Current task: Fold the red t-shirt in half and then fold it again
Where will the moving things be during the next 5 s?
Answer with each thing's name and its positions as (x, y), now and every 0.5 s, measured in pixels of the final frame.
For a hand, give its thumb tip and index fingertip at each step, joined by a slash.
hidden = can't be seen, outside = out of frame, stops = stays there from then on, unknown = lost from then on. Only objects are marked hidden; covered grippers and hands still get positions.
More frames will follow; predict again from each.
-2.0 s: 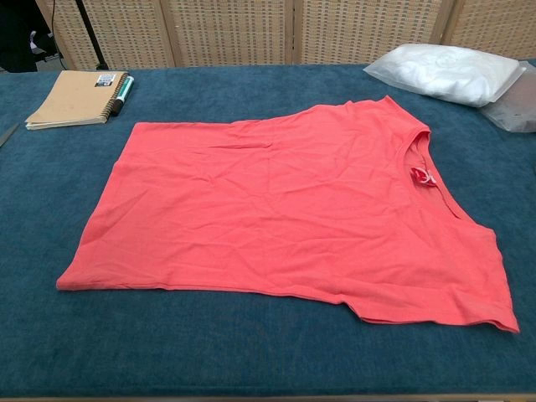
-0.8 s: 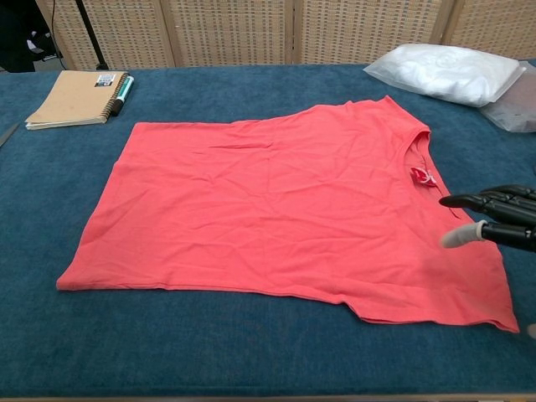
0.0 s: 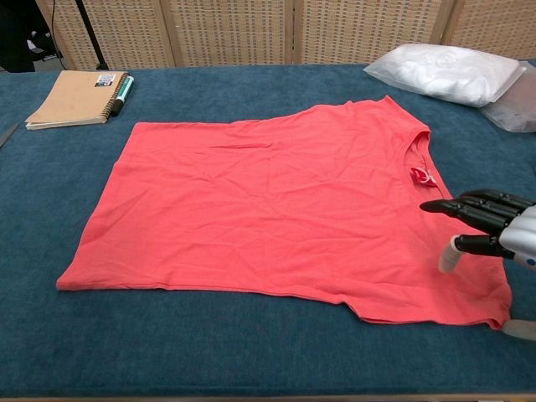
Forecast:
red t-shirt: (293, 214) (291, 213) (291, 213) (290, 212) (290, 211) (290, 211) (290, 210) (290, 210) (288, 212) (281, 240) (276, 263)
left robot hand: outside outside outside (21, 290)/(46, 238) (45, 291)/(67, 243) (67, 294)/(84, 257) (71, 277)/(77, 263) (70, 269)/(74, 261) (54, 272)/(58, 265) (18, 306)/(23, 296) (0, 311)/(4, 299)
right robot hand: (504, 327)/(444, 271) (480, 290)/(459, 279) (478, 286)/(466, 280) (481, 280)/(469, 275) (483, 277)/(471, 272) (483, 275)/(472, 269) (484, 273)/(472, 268) (485, 272)/(472, 267) (487, 282)/(473, 275) (513, 323)/(495, 317) (533, 331)/(514, 324)

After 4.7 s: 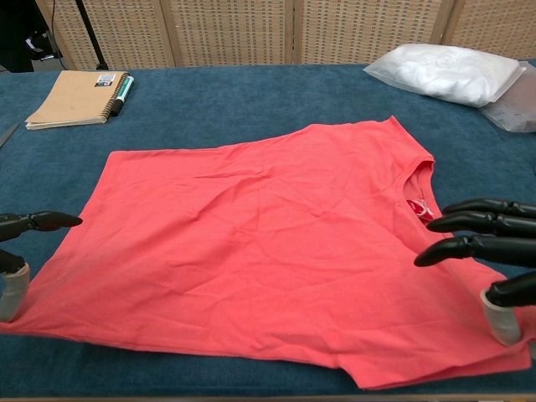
red t-shirt: (278, 259) (274, 267) (273, 238) (271, 206) (272, 193) (275, 185) (274, 190) (270, 198) stops
left robot hand: (0, 332)/(5, 319) (0, 297)/(3, 286) (29, 224)/(33, 215) (59, 169)/(63, 161) (74, 162)/(77, 153) (86, 165)/(89, 157) (93, 167)/(99, 149) (93, 164)/(107, 127) (80, 152)/(94, 109) (76, 157)/(93, 121) (91, 166)/(105, 142)
right robot hand: (530, 348)/(510, 343) (534, 320)/(517, 311) (487, 205)/(472, 194) (429, 122)/(418, 109) (412, 111)/(406, 98) (413, 110)/(409, 97) (413, 121)/(402, 88) (419, 132)/(394, 55) (441, 116)/(414, 27) outside outside

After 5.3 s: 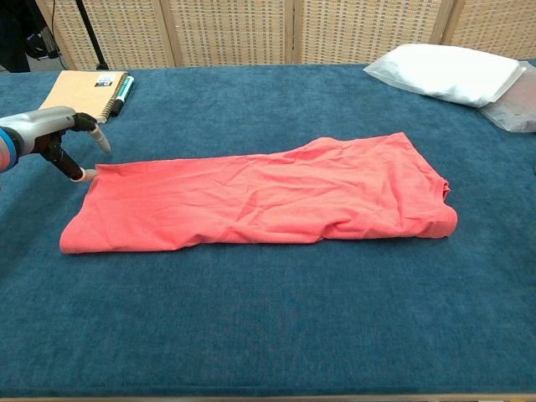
red t-shirt: (270, 198) (270, 198) (269, 197) (244, 194) (173, 189) (95, 186) (89, 184) (116, 181) (145, 183) (160, 184) (162, 184)
left robot hand: (97, 173)/(110, 152) (110, 179)/(118, 163) (110, 179)/(111, 169) (82, 169)/(84, 159) (44, 157)/(46, 148) outside outside (41, 100)/(47, 87) (123, 101)/(128, 90) (178, 109)/(181, 98) (204, 121)/(208, 111)

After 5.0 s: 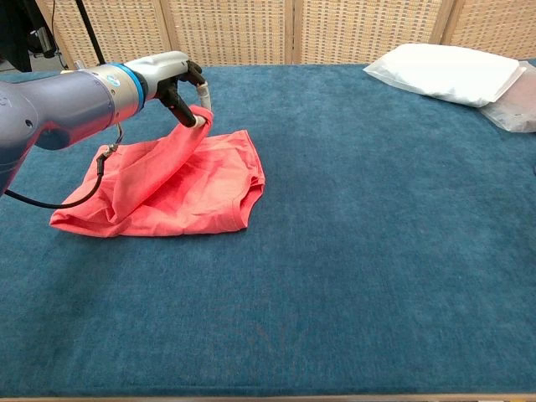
left robot hand: (204, 121)/(208, 111) (177, 126)/(189, 59) (103, 151)/(118, 122) (116, 163)/(127, 142) (123, 173)/(135, 155) (128, 162)/(139, 153) (142, 149)/(152, 142) (181, 155)/(194, 150) (203, 179)/(216, 176) (214, 197)/(234, 167) (220, 178)/(256, 84)

